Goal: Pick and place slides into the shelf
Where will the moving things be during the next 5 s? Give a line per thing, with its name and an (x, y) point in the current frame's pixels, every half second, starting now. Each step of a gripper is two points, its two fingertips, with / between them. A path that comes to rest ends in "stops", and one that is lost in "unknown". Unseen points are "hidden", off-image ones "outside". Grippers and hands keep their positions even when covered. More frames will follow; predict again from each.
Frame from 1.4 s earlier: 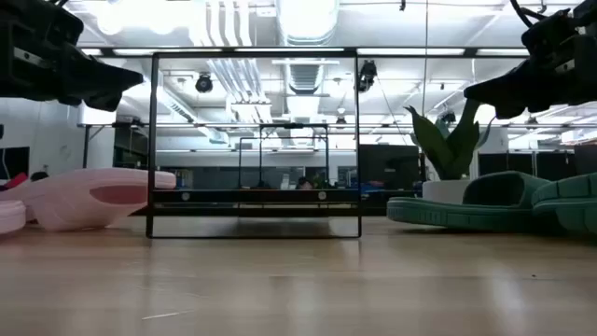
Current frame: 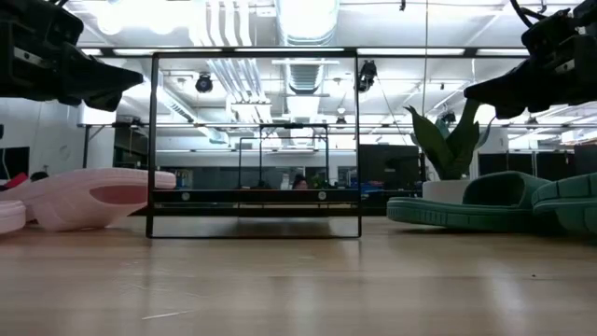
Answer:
robot's left gripper: (137, 82)/(137, 82) (137, 82)/(137, 82) (137, 82)/(137, 82) (137, 82)/(137, 82) (137, 82)/(137, 82) (137, 82)/(137, 82) (137, 82)/(137, 82) (139, 47)/(139, 47) (143, 18)/(137, 13) (155, 25)/(147, 18) (156, 27)/(148, 20)
robot's right gripper: (463, 95)/(463, 95) (463, 95)/(463, 95) (463, 95)/(463, 95) (463, 95)/(463, 95) (463, 95)/(463, 95) (463, 95)/(463, 95) (462, 80)/(462, 80) (462, 56)/(462, 56) (446, 42)/(449, 49) (413, 31)/(418, 43) (423, 75)/(435, 83)

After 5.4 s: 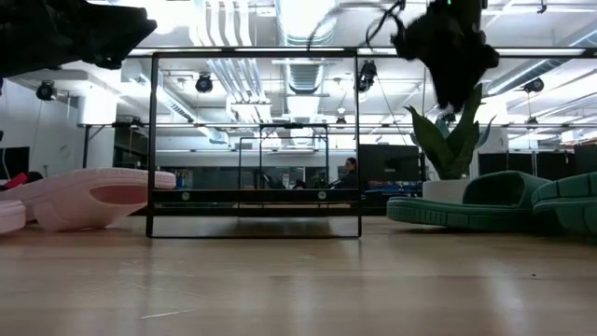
green slide sandal: (480, 204) (480, 204) (480, 204) (482, 193) (484, 181) (477, 155) (432, 73) (367, 15) (338, 22) (315, 65) (297, 109)
green slide sandal: (588, 203) (588, 203) (588, 203) (588, 202) (589, 200) (590, 197) (590, 189) stops
robot's left gripper: (156, 27)/(148, 20) (157, 29)/(149, 22) (157, 29)/(149, 23) (157, 30)/(149, 24) (157, 30)/(150, 24) (157, 29)/(149, 23) (157, 29)/(149, 23) (156, 25)/(148, 17) (153, 21)/(138, 7) (155, 24)/(138, 6) (142, 4)/outside
robot's right gripper: (451, 114)/(462, 116) (471, 156)/(483, 148) (481, 187)/(490, 174) (502, 190)/(507, 175) (506, 180)/(506, 179) (487, 139)/(487, 139) (439, 72)/(439, 72) outside (318, 9)/(318, 9) (290, 47)/(290, 47) (273, 84)/(273, 84)

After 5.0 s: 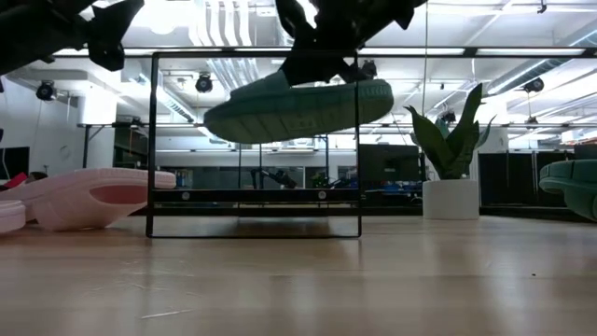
green slide sandal: (297, 109) (289, 99) (284, 103) (280, 120) (276, 135) (268, 143) (263, 155) (261, 165) stops
robot's left gripper: (142, 4)/outside (147, 12)/outside (147, 12)/outside (149, 17)/(138, 1) (150, 20)/(140, 4) (151, 20)/(140, 5) (151, 21)/(141, 6) (152, 25)/(144, 10) (156, 37)/(151, 26) stops
robot's right gripper: (273, 84)/(273, 84) (268, 71)/(268, 71) (265, 71)/(264, 70) (253, 105)/(253, 104) (255, 106)/(250, 100) (258, 110)/(249, 100) (261, 112)/(248, 98) (269, 103)/(261, 93) (305, 27)/(302, 27) outside (391, 13)/(393, 23)

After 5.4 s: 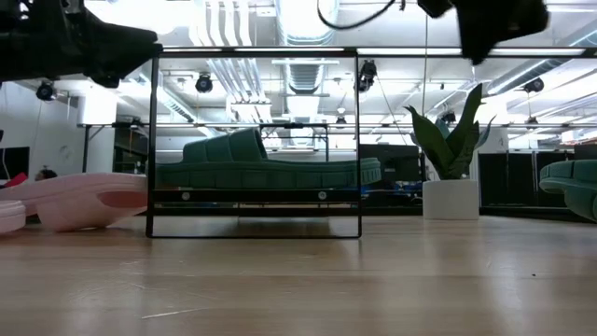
robot's right gripper: (470, 62)/(476, 67) (528, 117)/(534, 117) (504, 152)/(512, 147) (514, 164)/(527, 153) (505, 148)/(515, 141) (480, 10)/(483, 18) outside outside outside outside outside

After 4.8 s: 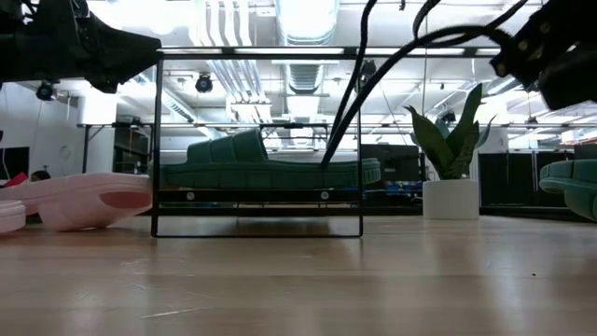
green slide sandal: (590, 189) (592, 189) (595, 186) (593, 181) (576, 132) (552, 42) hidden hidden (396, 2) (397, 2) (374, 4)
robot's left gripper: (162, 58)/(160, 50) (162, 58)/(160, 50) (162, 58)/(160, 50) (162, 58)/(160, 50) (162, 56)/(159, 48) (147, 14)/(132, 7) outside outside outside outside outside

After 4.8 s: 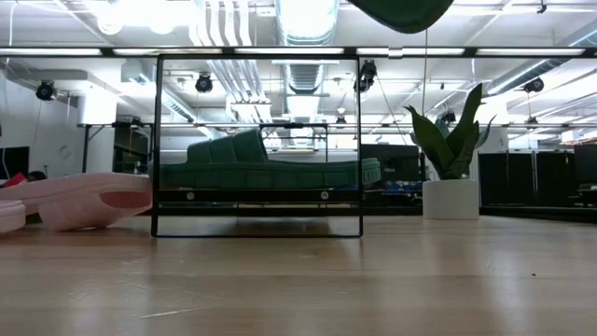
green slide sandal: (396, 3) (342, 5) (299, 7) (306, 3) (340, 0) (339, 1) (337, 1) (336, 2) (341, 2) (346, 2) (351, 2)

